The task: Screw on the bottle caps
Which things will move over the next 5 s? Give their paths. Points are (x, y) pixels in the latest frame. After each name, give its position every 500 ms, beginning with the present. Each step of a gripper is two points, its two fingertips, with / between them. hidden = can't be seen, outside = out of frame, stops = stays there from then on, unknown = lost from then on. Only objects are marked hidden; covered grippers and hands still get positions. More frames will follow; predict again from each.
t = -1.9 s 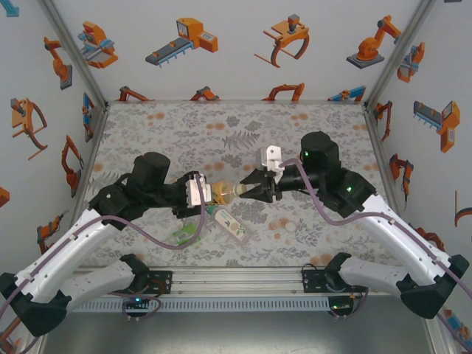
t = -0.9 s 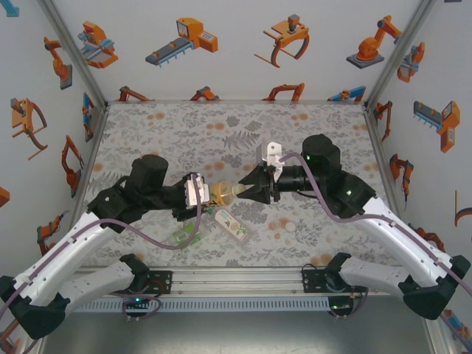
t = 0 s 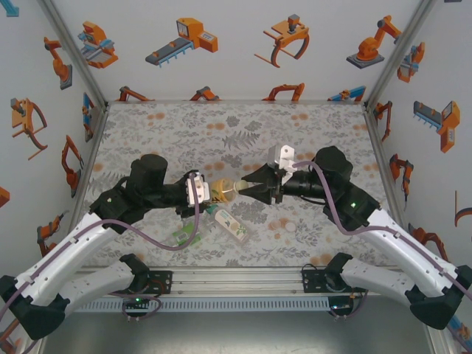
clear bottle with yellow label: (217, 192) (216, 192) (216, 192) (216, 192) (214, 191) (207, 179) (205, 174) (207, 177) (207, 179) (208, 181) (211, 188)
pale yellow bottle cap: (242, 185) (242, 185) (243, 185) (245, 184) (253, 168) hidden hidden (273, 203) (273, 203) (273, 203) hidden
robot's left gripper: (214, 186)/(216, 204) (215, 185)/(217, 203) (215, 185)/(217, 203) (215, 185)/(217, 203) (212, 185)/(216, 203) (202, 176)/(211, 190) (200, 173)/(211, 184) (204, 176)/(213, 187) (204, 180)/(214, 191) (205, 181)/(214, 192) (209, 185)/(217, 198)
robot's right gripper: (240, 184)/(241, 172) (241, 183)/(243, 171) (243, 183)/(245, 172) (245, 183)/(247, 171) (250, 166)/(256, 157) (262, 162)/(271, 161) (268, 184)/(276, 184) (266, 192)/(276, 192) (266, 192)/(277, 192) (267, 192)/(275, 192) (268, 185)/(277, 185)

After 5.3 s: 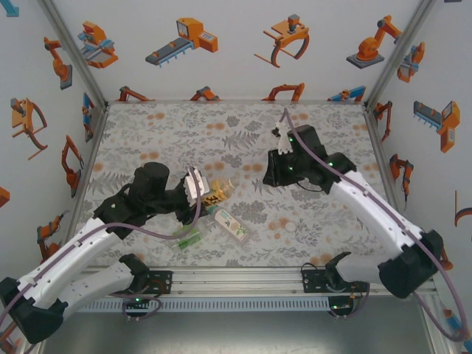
pale yellow bottle cap: hidden (252, 175) (249, 181) (246, 185) (244, 187) (244, 188) (242, 188) (241, 189) (240, 189) (239, 188) (238, 186)
robot's right gripper: (263, 168)/(271, 166) (252, 168)/(255, 161) (248, 175)/(249, 166) (242, 177)/(244, 168) (240, 179)/(242, 171) (240, 181)/(242, 172) (239, 181)/(240, 173) (238, 182)/(239, 173) (236, 179)/(240, 172) (239, 176)/(244, 171) (243, 166)/(249, 167)

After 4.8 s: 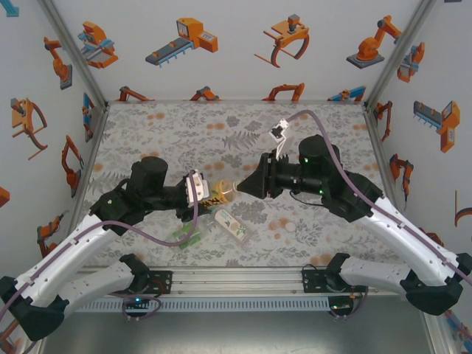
clear bottle with yellow label: (215, 194) (215, 192) (218, 193) (219, 194) (222, 192) (224, 191) (224, 191) (226, 190) (229, 188) stops
pale yellow bottle cap: (237, 186) (238, 185) (243, 189) hidden hidden (361, 240) (361, 239) (361, 239) (361, 239) (361, 239) (353, 230)
robot's left gripper: (214, 189)/(217, 206) (211, 187)/(215, 204) (214, 187)/(217, 205) (216, 189)/(218, 207) (216, 188)/(219, 205) (218, 187)/(221, 204) (219, 187)/(222, 204) (223, 185)/(225, 202) (226, 185)/(228, 201) stops
robot's right gripper: (240, 170)/(246, 168) (244, 168)/(249, 175) (245, 166)/(252, 175) (253, 150)/(267, 156) (259, 155)/(273, 159) (297, 158)/(310, 164) (344, 204)/(354, 216) (358, 223)/(366, 239) (364, 226)/(371, 243) (368, 225)/(375, 240) (369, 225)/(375, 236)

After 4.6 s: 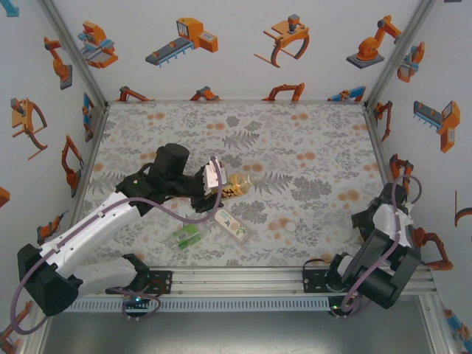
clear bottle with yellow label: (232, 187) (230, 186) (228, 186) (220, 187) (212, 189) stops
pale yellow bottle cap: (361, 239) (351, 228) (341, 217) (301, 203) (264, 191) (264, 190) (264, 190) (264, 190) (263, 191) (264, 193) (271, 197)
robot's left gripper: (228, 184)/(230, 200) (228, 184)/(230, 200) (228, 183)/(230, 200) (216, 184)/(220, 201) (207, 185)/(213, 201) stops
robot's right gripper: (368, 224)/(375, 240) (370, 225)/(375, 235) (361, 218)/(366, 226) (292, 179)/(301, 182) (269, 181)/(279, 184) (264, 174)/(275, 176) (260, 177)/(271, 179) (260, 179)/(270, 182) (261, 182)/(268, 183) (261, 184)/(266, 186) (272, 186)/(282, 190)

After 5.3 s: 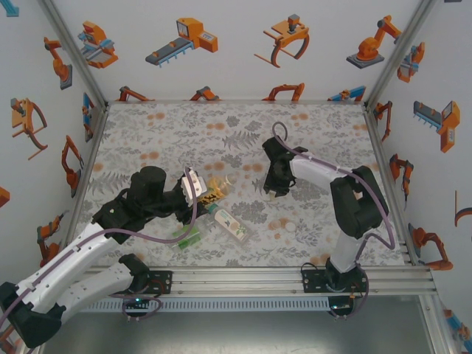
pale yellow bottle cap: (271, 195) (270, 195) (255, 191) (267, 195) (266, 195) (266, 196) (266, 197) (265, 194) (260, 187) (250, 185) (239, 184)
robot's right gripper: (271, 182)/(279, 185) (272, 186)/(276, 187) (255, 182)/(259, 184) (270, 181)/(279, 186) (263, 181)/(274, 183) (262, 187)/(271, 188) (262, 185)/(272, 185) (263, 184)/(271, 184) (253, 163)/(260, 163) (239, 153)/(242, 147) (233, 177)/(233, 167)

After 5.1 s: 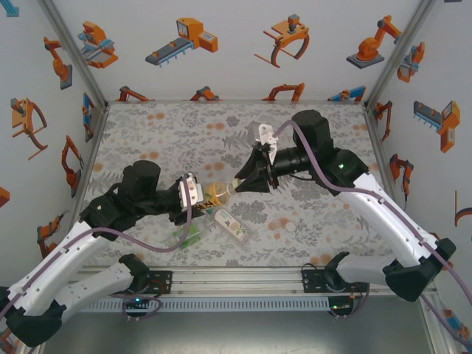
clear bottle with yellow label: (210, 196) (211, 196) (212, 196) (213, 195) (217, 191) (222, 187) (223, 188) (222, 190) stops
pale yellow bottle cap: (237, 184) (237, 187) (237, 187) (237, 186) (241, 181) (244, 177) (245, 178) (245, 182) stops
robot's left gripper: (207, 191)/(210, 209) (207, 192)/(210, 209) (208, 193)/(211, 210) (212, 192)/(215, 209) (216, 187)/(220, 203) (220, 182)/(224, 198) (221, 183)/(224, 200) (220, 186)/(223, 203) stops
robot's right gripper: (233, 180)/(232, 170) (232, 185)/(231, 175) (231, 185)/(230, 174) (231, 177)/(233, 169) (243, 162)/(249, 166) (242, 158)/(252, 168) (243, 157)/(257, 154) (243, 181)/(245, 163) (238, 185)/(237, 168) (236, 182)/(235, 171) (238, 185)/(238, 173)

